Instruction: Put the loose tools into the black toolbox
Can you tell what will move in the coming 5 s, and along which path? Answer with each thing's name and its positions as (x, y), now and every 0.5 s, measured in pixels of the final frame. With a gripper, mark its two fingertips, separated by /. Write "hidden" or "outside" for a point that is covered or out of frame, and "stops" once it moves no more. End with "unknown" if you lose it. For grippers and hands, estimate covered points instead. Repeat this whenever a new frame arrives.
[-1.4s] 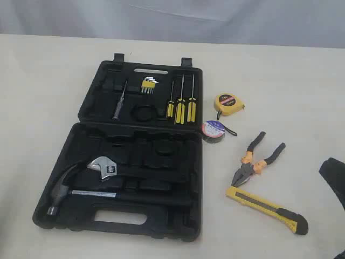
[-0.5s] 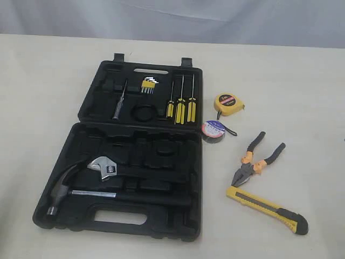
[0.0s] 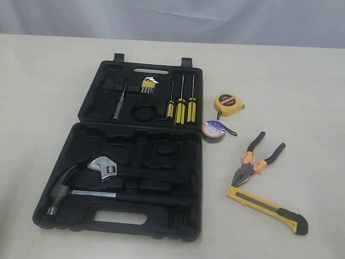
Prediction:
yellow utility knife: (267, 210) (267, 210) (267, 210) (267, 210) (267, 210) (267, 210) (267, 210) (265, 216) (276, 175) (182, 81) (111, 54)
robot's right gripper: outside (311, 146)/(311, 146) (287, 201)/(287, 201) (294, 216)/(299, 206) (280, 228)/(292, 197) (271, 228)/(283, 201) (260, 219)/(273, 194) (260, 217)/(268, 203) (264, 174)/(275, 161) (172, 80)/(190, 79) (102, 52)/(119, 53)

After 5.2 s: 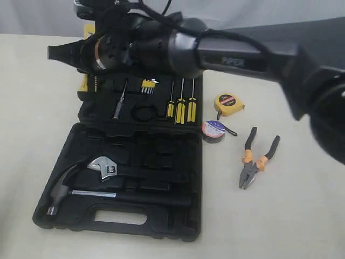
yellow utility knife: (89, 61) (95, 74) (99, 87) (99, 92) (100, 94) stops
robot's right gripper: (83, 60)/(99, 61) (95, 74)/(110, 75) (94, 77)/(108, 78) (94, 85)/(108, 87) (91, 86)/(114, 88) (83, 76)/(112, 77) (96, 77)/(96, 77) (101, 88)/(101, 88) (118, 45)/(118, 45) (220, 41)/(220, 41) (276, 110)/(276, 110)

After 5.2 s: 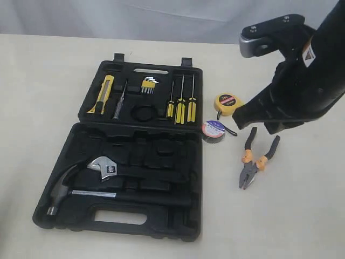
robot's right gripper: (270, 125)/(270, 125) (274, 118)/(274, 118) (268, 115)/(268, 115) (268, 116)/(268, 116) (263, 129)/(262, 128) (276, 164)/(257, 131) (254, 166)/(240, 131) (257, 168)/(240, 134) (270, 172)/(244, 147) (258, 176)/(232, 152) (263, 183)/(243, 168)

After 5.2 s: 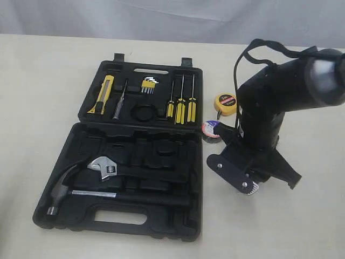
orange and black pliers: hidden (259, 156) (263, 159) (258, 155) (149, 122) (148, 129) (147, 137) (146, 144) (147, 146) stops
robot's right gripper: (260, 182)/(240, 168) (253, 177)/(240, 166) (247, 176)/(238, 162) (236, 168)/(229, 152) (127, 119)/(130, 101) (120, 136)/(124, 120) (115, 138)/(120, 122) (121, 148)/(126, 133) (122, 159)/(130, 132) (132, 135)/(132, 134) (216, 87)/(216, 87)

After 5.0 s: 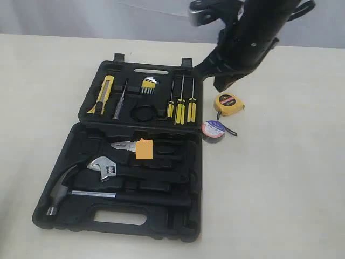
yellow tape measure: (229, 104) (229, 104) (229, 104) (229, 104) (229, 104) (229, 105) (216, 76) (97, 118) (89, 137) (90, 130) (88, 137)
robot's right gripper: (216, 87)/(216, 87) (229, 78)/(229, 78) (228, 87)/(236, 84) (221, 94)/(242, 82) (218, 103)/(239, 90) (218, 112)/(236, 101) (191, 84)/(218, 74) (73, 121)/(113, 112) (68, 140)/(104, 137) (73, 134)/(107, 130) (69, 141)/(103, 136)

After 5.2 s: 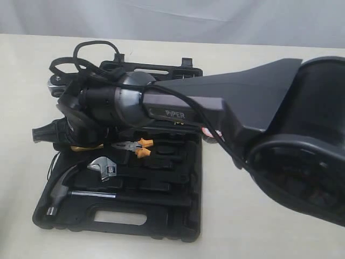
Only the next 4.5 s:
robot's right gripper: (69, 141)/(103, 136) (68, 145)/(102, 140) (66, 147)/(105, 140) (56, 143)/(106, 135) (74, 122)/(76, 122) (66, 128)/(66, 128) (82, 133)/(82, 132) (87, 124)/(87, 124) (96, 139)/(96, 139) (90, 132)/(90, 132)

